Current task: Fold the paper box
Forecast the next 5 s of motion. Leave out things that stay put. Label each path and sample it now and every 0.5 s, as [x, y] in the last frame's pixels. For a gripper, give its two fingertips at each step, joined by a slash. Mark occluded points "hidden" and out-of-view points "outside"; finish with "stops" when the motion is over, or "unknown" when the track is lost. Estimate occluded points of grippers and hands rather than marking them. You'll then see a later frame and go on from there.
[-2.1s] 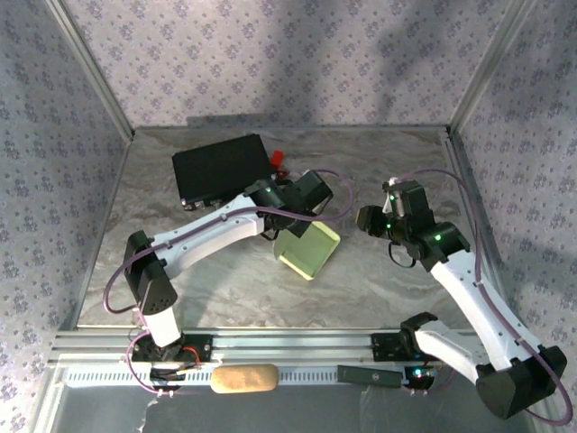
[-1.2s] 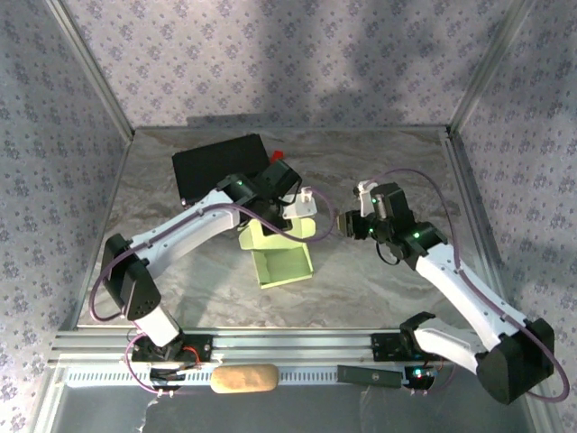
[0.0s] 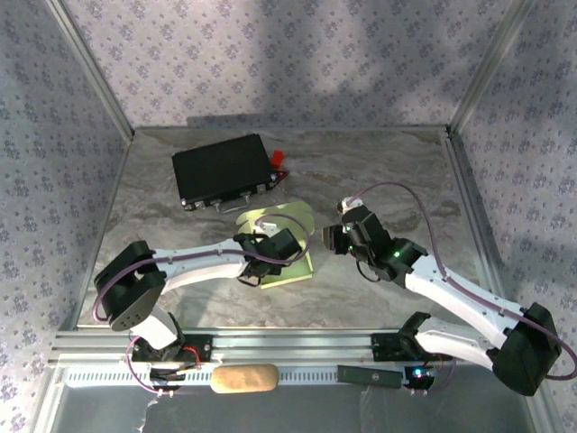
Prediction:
robot's left gripper: [254, 258]/[272, 260] [248, 267]/[262, 267] [255, 267]/[256, 267] [253, 268]/[263, 268] [252, 260]/[265, 261] [256, 264]/[260, 265] [260, 263]/[262, 263] [248, 242]/[269, 245] [238, 233]/[254, 238] [247, 233]/[259, 238] [252, 235]/[255, 236]
robot's right gripper: [327, 231]/[339, 229] [320, 237]/[331, 235] [315, 239]/[326, 237] [314, 255]/[326, 254] [311, 258]/[322, 258] [312, 258]/[323, 259] [314, 257]/[325, 257] [325, 241]/[340, 238] [323, 236]/[335, 233] [318, 232]/[327, 229] [318, 234]/[320, 233]

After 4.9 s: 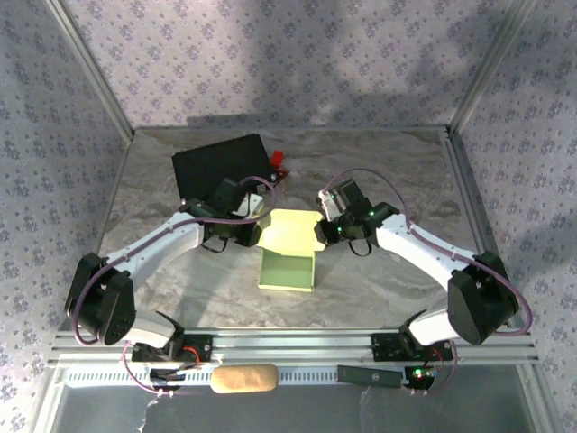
light green paper box: [288, 251] [287, 243] [285, 236] [281, 232] [278, 235] [277, 242] [275, 245] [275, 242] [275, 240] stops
robot's left gripper: [251, 234]/[257, 237] [259, 236]/[259, 236] [261, 220]/[261, 220] [258, 221]/[259, 221] [258, 231]/[258, 231] [256, 237]/[256, 237] [255, 251]/[255, 251] [246, 254]/[253, 255] [221, 235]/[239, 236] [222, 205]/[240, 208] [235, 222]/[252, 230]
robot's right gripper: [318, 234]/[322, 233] [317, 234]/[318, 234] [312, 216]/[312, 216] [307, 215]/[308, 215] [304, 222]/[304, 222] [304, 226]/[305, 226] [304, 235]/[305, 235] [305, 241]/[305, 241] [306, 233]/[307, 233] [306, 225]/[306, 225] [304, 223]/[304, 223]

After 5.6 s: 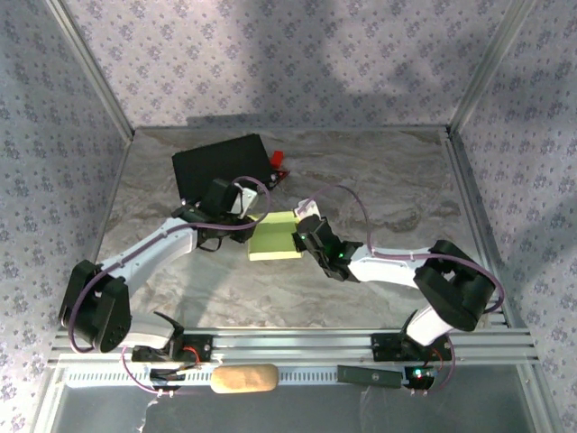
light green paper box: [274, 235] [272, 234] [271, 235] [270, 238] [272, 241] [275, 247] [278, 252] stops
robot's left gripper: [245, 225]/[251, 228] [246, 222]/[247, 222] [248, 225]/[249, 225] [247, 230]/[248, 230] [246, 234]/[247, 234] [249, 241]/[250, 241] [249, 243]/[250, 243] [250, 244]/[251, 244] [251, 246]/[252, 246] stops
robot's right gripper: [301, 222]/[301, 222] [297, 222]/[298, 222] [298, 223]/[299, 223] [297, 226]/[297, 226] [296, 229]/[297, 229] [294, 242]/[308, 240] [288, 254]/[305, 251] [294, 263]/[306, 263] [288, 256]/[294, 267] [288, 238]/[291, 252] [284, 240]/[287, 251]

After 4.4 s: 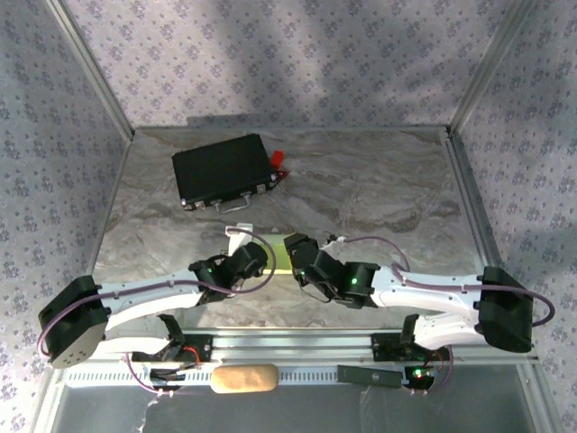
light green paper box: [280, 253] [279, 253] [279, 251] [280, 249] [281, 248] [285, 250] [288, 253] [288, 253] [279, 249] [274, 246] [271, 246]
robot's left gripper: [250, 248]/[251, 248] [251, 249]/[251, 249] [251, 251]/[252, 251] [239, 257]/[257, 257] [229, 252]/[248, 250] [239, 254]/[256, 252] [255, 254]/[264, 253] [257, 253]/[263, 253] [253, 251]/[255, 251] [252, 253]/[253, 252] [250, 257]/[252, 257]
robot's right gripper: [287, 241]/[291, 255] [284, 240]/[287, 252] [283, 242]/[284, 247] [284, 248]/[285, 249] [291, 259]/[291, 260] [295, 264]/[295, 266] [305, 254]/[314, 269] [336, 227]/[348, 237] [308, 237]/[324, 246] [301, 233]/[314, 242] [282, 231]/[298, 240]

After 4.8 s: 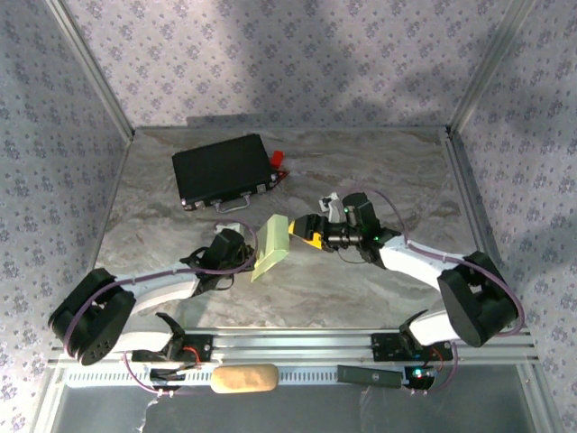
light green paper box: [270, 246] [273, 246] [277, 245] [279, 240] [281, 234] [283, 229] [282, 231] [281, 234] [284, 238] [294, 241] [298, 240]
robot's left gripper: [251, 255]/[253, 255] [250, 258]/[251, 257] [250, 257]/[252, 257] [232, 236]/[247, 228] [244, 242]/[251, 219] [261, 242]/[263, 219] [257, 238]/[257, 222] [251, 243]/[251, 230] [235, 242]/[242, 220] [243, 241]/[268, 249] [251, 243]/[272, 253]
robot's right gripper: [290, 230]/[304, 239] [273, 230]/[292, 236] [280, 235]/[293, 240] [298, 225]/[305, 234] [302, 218]/[306, 230] [299, 220]/[302, 232] [297, 222]/[300, 235] [296, 225]/[299, 239] [300, 230]/[303, 243] [311, 230]/[313, 244] [315, 232]/[317, 245]

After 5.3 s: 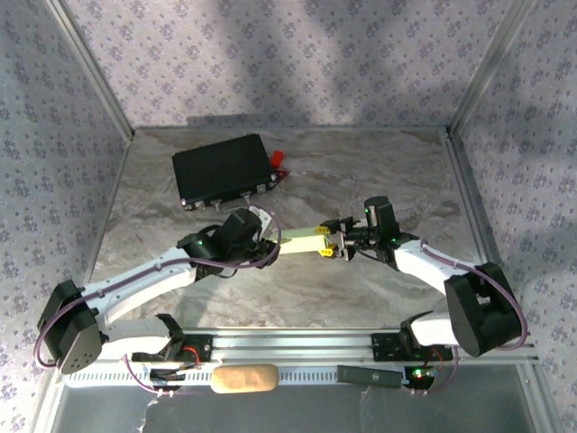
light green paper box: [298, 240] [298, 240] [300, 241] [303, 246] [304, 252] [304, 254] [305, 254] [307, 255] [294, 264] [285, 267] [278, 269]
robot's left gripper: [262, 242]/[275, 248] [267, 244]/[278, 248] [271, 246]/[271, 247] [275, 243]/[277, 244] [265, 234]/[284, 247] [290, 238]/[295, 267] [302, 245]/[302, 262] [301, 249]/[301, 262] [290, 262]/[290, 277] [271, 268]/[271, 282] [272, 264]/[272, 279]
robot's right gripper: [315, 233]/[317, 246] [315, 232]/[316, 246] [316, 233]/[318, 247] [317, 234]/[319, 249] [318, 240]/[320, 254] [316, 241]/[319, 254] [316, 241]/[319, 254] [318, 239]/[322, 258] [355, 217]/[361, 229] [328, 254]/[340, 252] [311, 262]/[320, 256]

